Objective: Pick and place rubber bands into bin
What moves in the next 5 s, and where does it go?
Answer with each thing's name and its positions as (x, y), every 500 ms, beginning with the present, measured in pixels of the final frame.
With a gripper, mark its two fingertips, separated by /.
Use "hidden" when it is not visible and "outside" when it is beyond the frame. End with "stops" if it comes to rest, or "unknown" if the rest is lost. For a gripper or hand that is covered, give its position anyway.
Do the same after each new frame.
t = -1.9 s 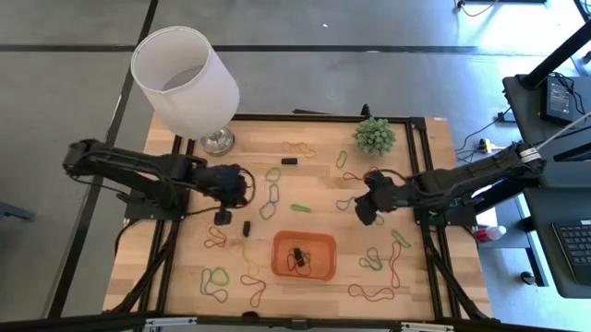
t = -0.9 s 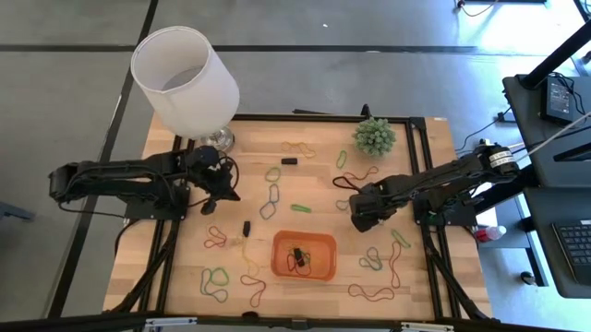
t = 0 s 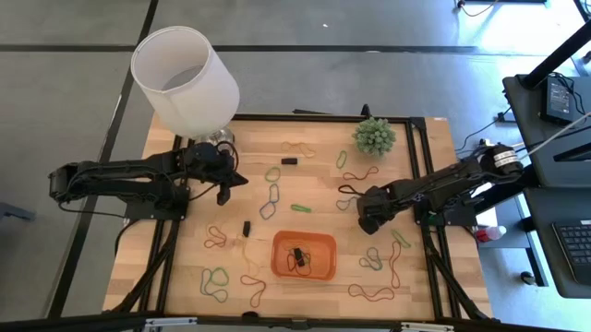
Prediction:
robot's right gripper: (379, 221)/(381, 219) (386, 213)/(386, 213) (347, 210)/(347, 210) (310, 232)/(310, 232) (319, 256)/(319, 256) (319, 251)/(319, 251) (309, 253)/(309, 253) (312, 255)/(313, 254) (309, 260)/(314, 255) (318, 255)/(323, 249) (317, 235)/(317, 235)

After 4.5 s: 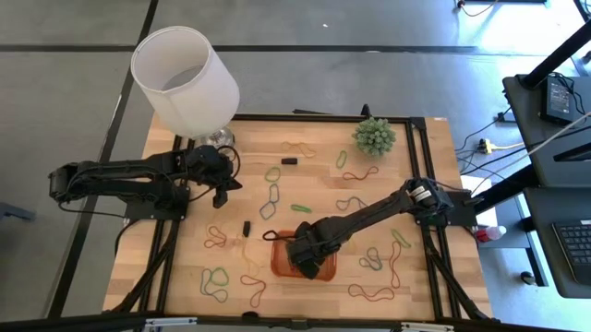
yellow rubber band: (218, 219) (218, 219) (218, 219) (218, 219) (218, 219) (218, 219) (220, 219) (232, 224) hidden hidden (303, 253)
robot's left gripper: (242, 187)/(242, 187) (242, 187)/(242, 187) (246, 190)/(246, 190) (235, 194)/(235, 194) (222, 200)/(226, 205) (224, 206)/(228, 212) (228, 210)/(228, 210) (243, 200)/(243, 200) (269, 197)/(269, 197) (302, 226)/(302, 226) (304, 243)/(304, 243)
robot's right gripper: (318, 255)/(323, 249) (317, 235)/(317, 235) (340, 221)/(340, 221) (370, 213)/(370, 213) (374, 212)/(374, 212) (373, 212)/(373, 212) (372, 212)/(372, 212) stops

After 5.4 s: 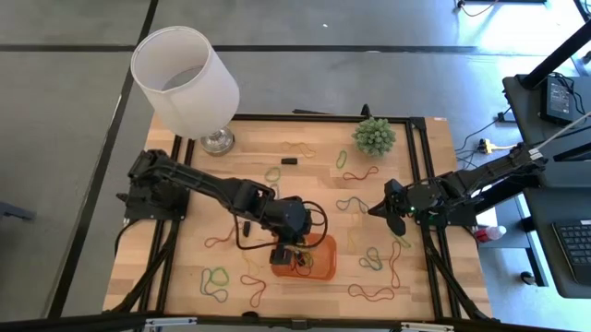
robot's left gripper: (304, 241)/(304, 241) (303, 250)/(303, 250) (297, 254)/(297, 254) (293, 256)/(293, 256) (297, 254)/(299, 260) (296, 245)/(300, 252) (284, 235)/(284, 236) (254, 205)/(254, 205) (241, 186)/(241, 186) stops
robot's right gripper: (368, 214)/(368, 214) (368, 214)/(368, 214) (369, 214)/(369, 214) (370, 214)/(370, 214) (370, 214)/(370, 214) (370, 214)/(370, 214) (363, 204)/(364, 204) (335, 188)/(335, 187) (321, 166)/(323, 165) (329, 162)/(337, 160) (332, 164)/(339, 163)

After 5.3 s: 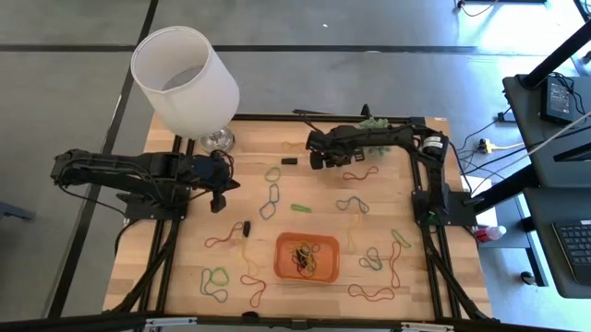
green rubber band: hidden hidden hidden hidden (309, 195) (306, 243) hidden hidden hidden hidden (316, 267)
robot's left gripper: (240, 186)/(240, 186) (240, 186)/(240, 186) (240, 186)/(240, 186) (240, 186)/(240, 186) (240, 186)/(240, 186) (240, 185)/(240, 185) (240, 184)/(240, 184) (240, 185)/(240, 185) (240, 185)/(240, 185) (240, 186)/(240, 186) (252, 195)/(252, 195)
robot's right gripper: (334, 164)/(339, 163) (335, 165)/(339, 164) (335, 169)/(335, 169) (325, 163)/(325, 163) (311, 210)/(311, 210) (312, 258)/(312, 258) (314, 272)/(314, 272) (317, 271)/(318, 269) (315, 272)/(320, 263) (329, 240)/(335, 231) (351, 225)/(356, 221)

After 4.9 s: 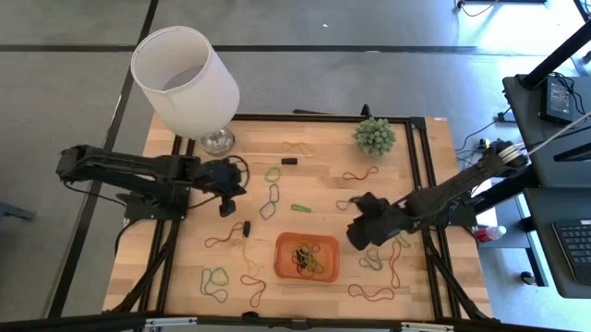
blue rubber band: (274, 193) (274, 193) (274, 193) (273, 194) (272, 195) (285, 224) (298, 253) hidden (301, 262) stops
robot's left gripper: (247, 193)/(247, 193) (269, 189)/(268, 192) (275, 185)/(277, 190) (271, 186)/(275, 189) (271, 193)/(272, 193) (284, 203)/(284, 203) (307, 244)/(307, 244) (300, 258)/(300, 261) (290, 227)/(289, 233) (263, 199)/(263, 199) (241, 192)/(241, 192)
robot's right gripper: (348, 227)/(354, 222) (356, 223)/(362, 220) (358, 223)/(363, 219) (359, 227)/(363, 221) (361, 230)/(363, 223) (362, 232)/(363, 225) (361, 232)/(363, 225) (362, 234)/(363, 227) (361, 235)/(362, 227) (343, 218)/(347, 213) (342, 210)/(347, 209)

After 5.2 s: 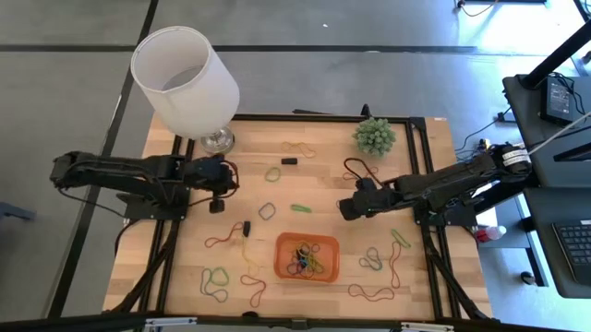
pale yellow rubber band: (353, 234) (353, 234) (353, 234) (353, 234) hidden hidden (311, 253) hidden (314, 255) stops
robot's left gripper: (239, 187)/(239, 187) (239, 178)/(239, 178) (239, 177)/(239, 178) (239, 177)/(239, 178) (240, 177)/(240, 177) (240, 177)/(240, 177) (241, 180)/(241, 180) (241, 180)/(241, 180) (241, 181)/(241, 181) (242, 198)/(242, 198) (250, 216)/(250, 216)
robot's right gripper: (347, 212)/(353, 212) (345, 221)/(353, 220) (347, 233)/(354, 233) (352, 236)/(353, 236) (346, 222)/(346, 222) (317, 227)/(317, 227) (322, 259)/(322, 259) (322, 264)/(323, 261) (326, 265)/(327, 262) (353, 244)/(353, 243) (370, 235)/(370, 235)

